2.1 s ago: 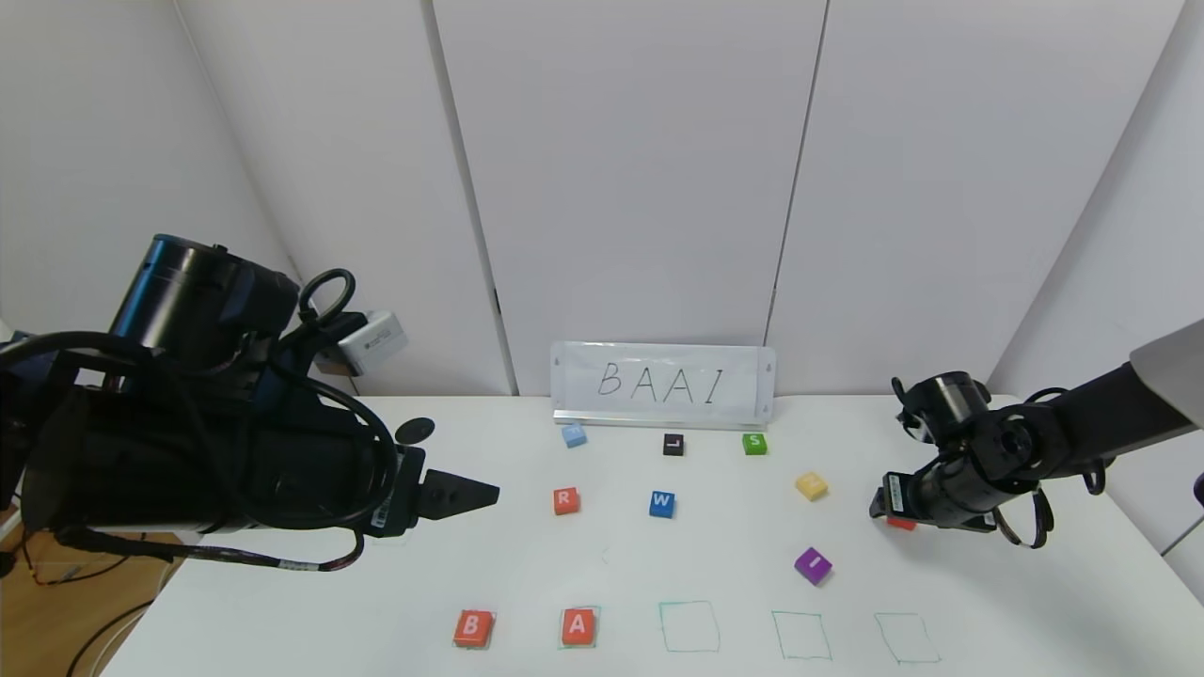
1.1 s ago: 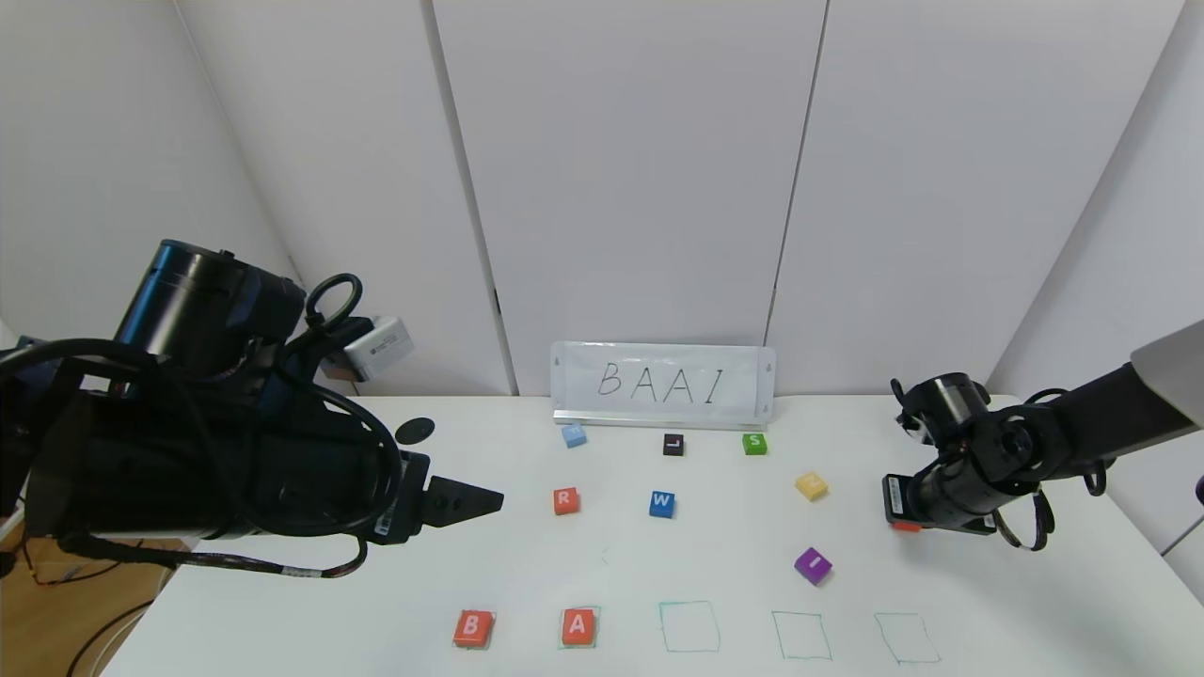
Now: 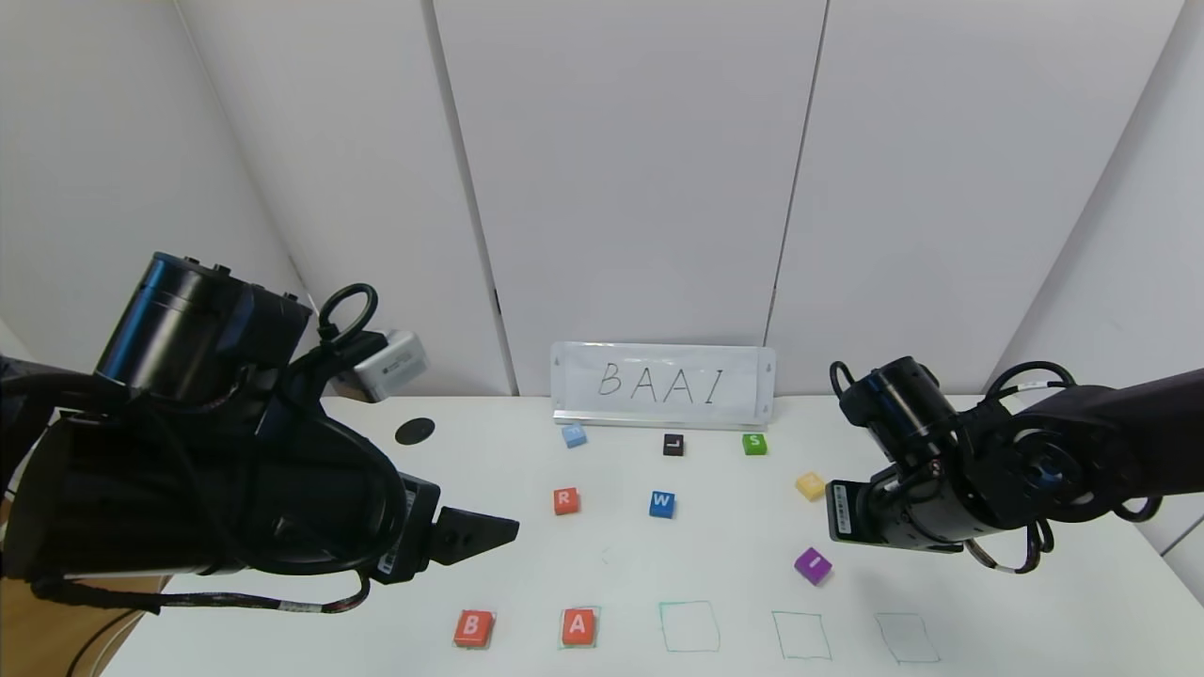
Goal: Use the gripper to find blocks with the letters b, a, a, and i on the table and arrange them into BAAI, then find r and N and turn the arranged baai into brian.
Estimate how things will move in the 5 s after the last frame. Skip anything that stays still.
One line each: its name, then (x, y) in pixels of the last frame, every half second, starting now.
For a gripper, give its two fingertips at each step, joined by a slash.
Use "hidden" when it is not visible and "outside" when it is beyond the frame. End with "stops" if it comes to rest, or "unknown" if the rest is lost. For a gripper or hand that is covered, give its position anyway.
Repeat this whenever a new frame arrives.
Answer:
robot's left gripper: (416, 499)/(510, 530) (415, 500)/(509, 535) (398, 485)/(493, 525) (390, 485)/(485, 530) (388, 488)/(482, 539) (388, 492)/(481, 547) (389, 494)/(482, 552) (390, 497)/(482, 557) (394, 502)/(485, 565) stops
robot's right gripper: (845, 535)/(873, 539) (808, 556)/(837, 557) (748, 570)/(777, 571) (706, 592)/(734, 592) (696, 616)/(724, 615) (687, 634)/(716, 632) (683, 647)/(711, 645) stops

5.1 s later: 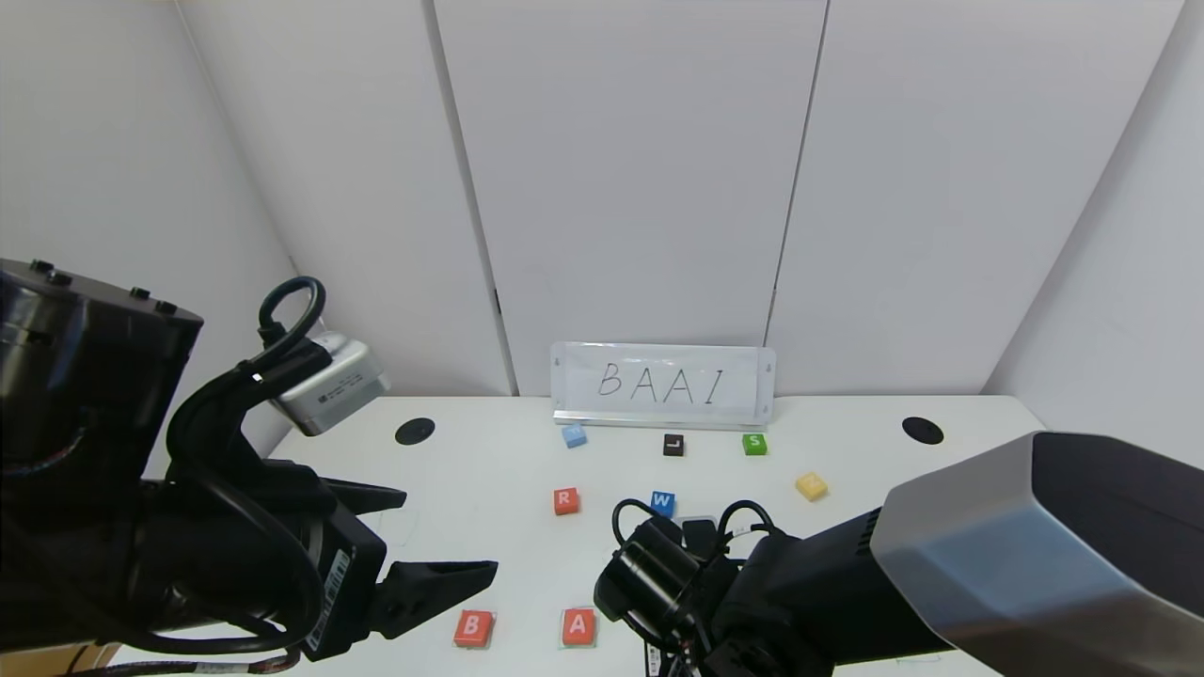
robot's right gripper: (682, 651)/(709, 650) (677, 643)/(703, 642) (679, 643)/(706, 642) (663, 642)/(721, 641) (662, 611)/(742, 611) (718, 602)/(806, 590) (765, 605)/(845, 577) (781, 596)/(845, 557) (787, 610)/(843, 563) (783, 607)/(838, 562) (789, 601)/(829, 568)

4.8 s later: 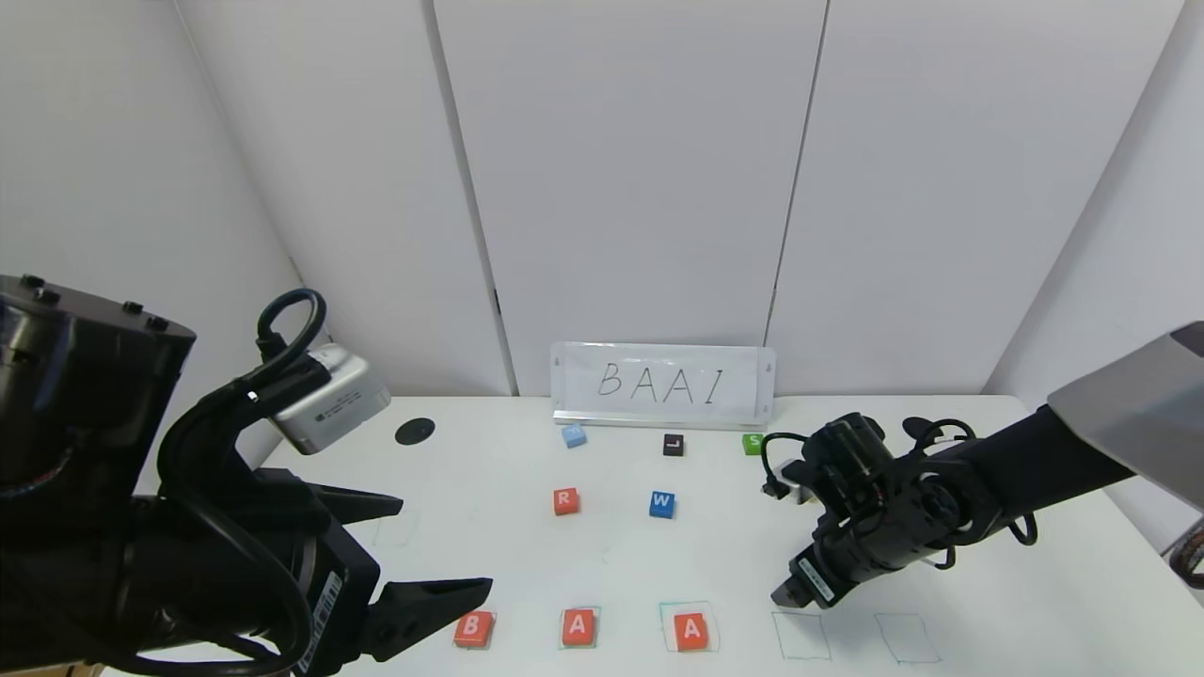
purple letter I block: hidden (807, 570) (803, 574) (805, 574) (803, 587) (818, 622) (818, 638) (807, 638) stops
robot's left gripper: (395, 516)/(483, 590) (396, 519)/(484, 595) (396, 522)/(484, 598) (396, 522)/(483, 600) (393, 521)/(480, 597) (390, 517)/(477, 592) (392, 525)/(476, 603) (398, 533)/(480, 612) stops
robot's right gripper: (781, 606)/(836, 561) (799, 596)/(822, 576) (803, 593)/(818, 580) (803, 592)/(817, 576) (808, 612)/(816, 590) (830, 651)/(828, 622) (832, 668)/(826, 637) (820, 668)/(815, 638) (818, 669)/(813, 639) outside/(805, 623) outside/(809, 593)

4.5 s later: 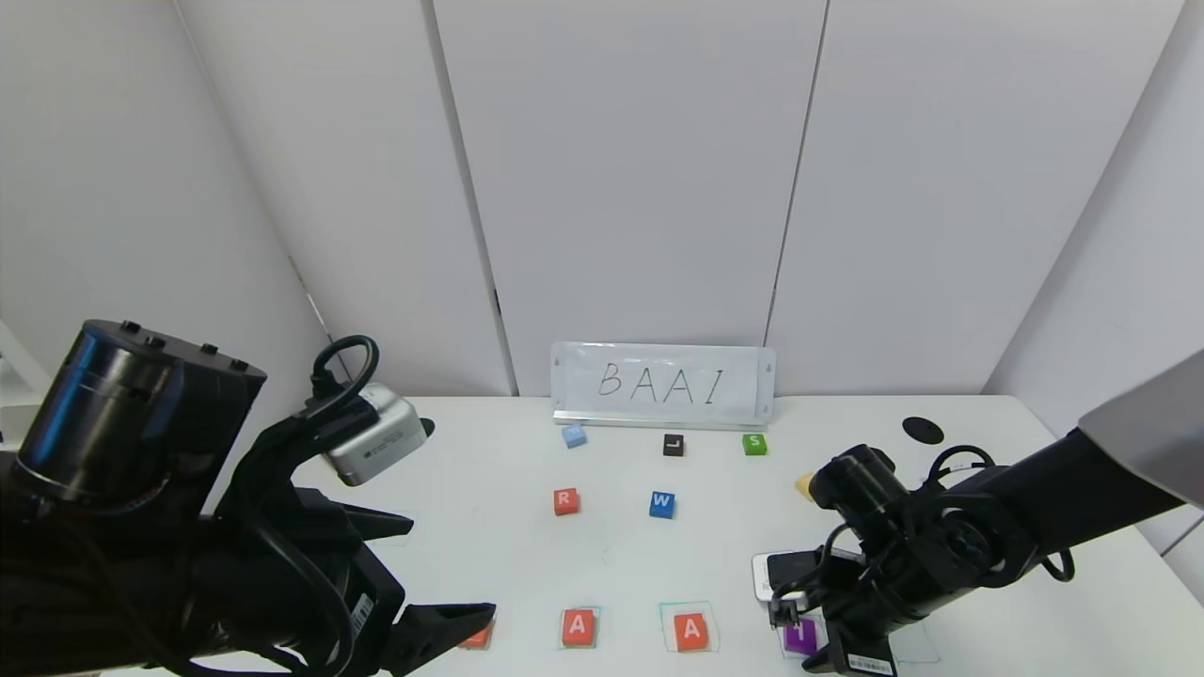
robot's left gripper: (405, 536)/(486, 616) (405, 537)/(486, 618) (405, 538)/(486, 625) (369, 509)/(461, 580) (221, 489)/(339, 515) (12, 540)/(152, 590) outside outside outside outside outside
robot's right gripper: (814, 675)/(805, 624) outside/(808, 596) (794, 637)/(825, 561) (842, 551)/(929, 528) (987, 484)/(1102, 475) outside outside stops

